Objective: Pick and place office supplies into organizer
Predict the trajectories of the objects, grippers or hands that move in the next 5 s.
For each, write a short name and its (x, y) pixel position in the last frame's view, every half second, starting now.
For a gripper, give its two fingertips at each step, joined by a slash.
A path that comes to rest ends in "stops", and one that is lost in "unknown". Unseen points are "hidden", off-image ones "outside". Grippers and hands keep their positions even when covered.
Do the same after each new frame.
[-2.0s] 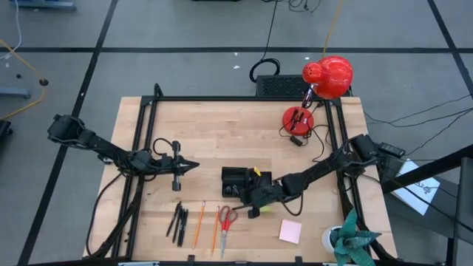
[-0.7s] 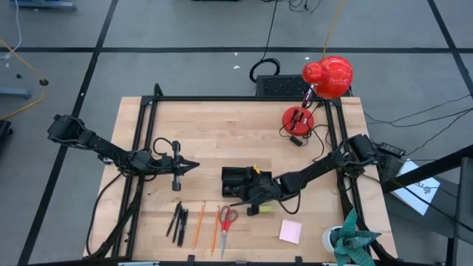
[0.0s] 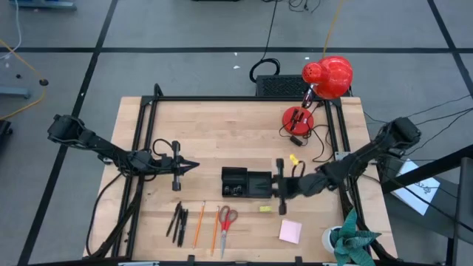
robot's right gripper: (257, 187)/(257, 186) (273, 167)/(273, 167) (279, 188)/(279, 188) (271, 204)/(271, 204) (264, 213)/(262, 206) (266, 215)/(264, 207) (265, 213)/(264, 206) (265, 210)/(264, 205) (263, 211)/(263, 210) (265, 215)/(264, 212) (273, 217)/(269, 208)

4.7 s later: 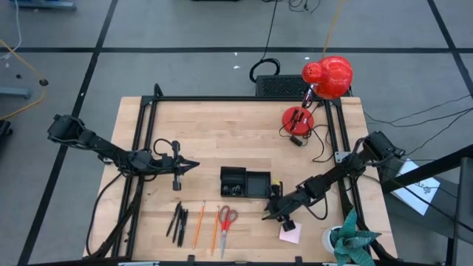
yellow-green eraser: (268, 211) (267, 211) (266, 211) (265, 211) (268, 189) (269, 184) (270, 184) (265, 184) (254, 187) (242, 190) (235, 191)
robot's right gripper: (268, 219)/(265, 212) (273, 217)/(270, 209) (271, 215)/(270, 214) (264, 211)/(264, 210) (268, 189)/(268, 189) (274, 178)/(274, 178) (273, 179)/(273, 178) (262, 189)/(262, 188) (240, 189)/(240, 188) (235, 192)/(235, 191) (235, 192)/(235, 190)

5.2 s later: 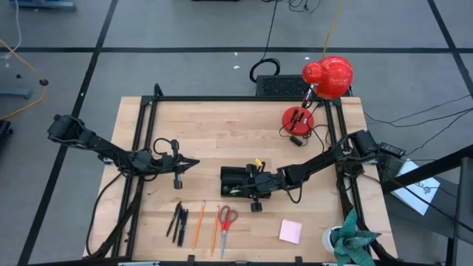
robot's left gripper: (200, 162)/(200, 162) (200, 162)/(200, 162) (200, 162)/(200, 162) (200, 162)/(200, 162) (200, 162)/(200, 162) (201, 164)/(201, 164) (207, 175)/(207, 175) (213, 188)/(213, 188) (205, 214)/(205, 215) (204, 212)/(204, 212) (199, 205)/(206, 209)
robot's right gripper: (236, 192)/(236, 190) (238, 191)/(238, 189) (233, 193)/(232, 188) (243, 192)/(243, 192) (246, 203)/(246, 203) (256, 182)/(256, 182) (274, 163)/(274, 163) (277, 157)/(277, 157) (277, 155)/(277, 155) (284, 146)/(284, 146) (284, 144)/(284, 144)

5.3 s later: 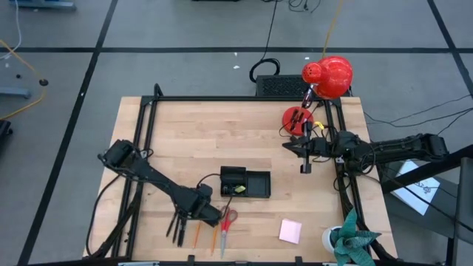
orange pencil: (200, 225) (200, 225) (200, 225) (195, 224) (194, 225) hidden hidden hidden hidden hidden (237, 166)
robot's left gripper: (198, 206)/(206, 210) (196, 212)/(204, 217) (198, 211)/(203, 214) (201, 210)/(203, 211) (205, 207)/(206, 208) (211, 202)/(212, 202) (203, 190)/(204, 191) (223, 162)/(224, 163) (255, 170)/(255, 171) (261, 165)/(261, 166) (250, 166)/(250, 167)

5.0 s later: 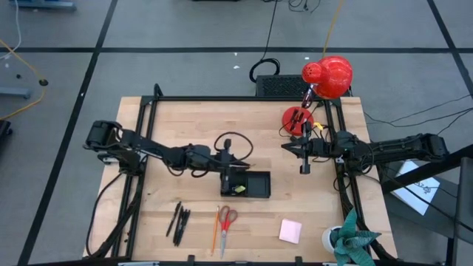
robot's left gripper: (250, 166)/(250, 167) (246, 164)/(246, 165) (246, 165)/(246, 166) (245, 167)/(245, 168) (245, 167)/(246, 171) (246, 162)/(246, 173) (223, 185)/(225, 193) (222, 212)/(224, 218) (222, 231)/(223, 239) (220, 234)/(222, 242) (213, 233)/(215, 240)

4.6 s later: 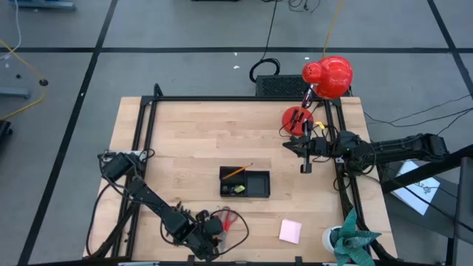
orange pencil: (215, 231) (213, 231) hidden hidden hidden hidden hidden (198, 233) (198, 233) (194, 230) (192, 228)
robot's left gripper: (218, 234)/(220, 242) (212, 233)/(214, 240) (209, 239)/(210, 247) (203, 230)/(206, 237) (209, 221)/(214, 227) (210, 229)/(216, 233) (212, 221)/(219, 224) (203, 216)/(210, 218) (196, 215)/(203, 217) (198, 216)/(205, 218) (201, 212)/(207, 215)

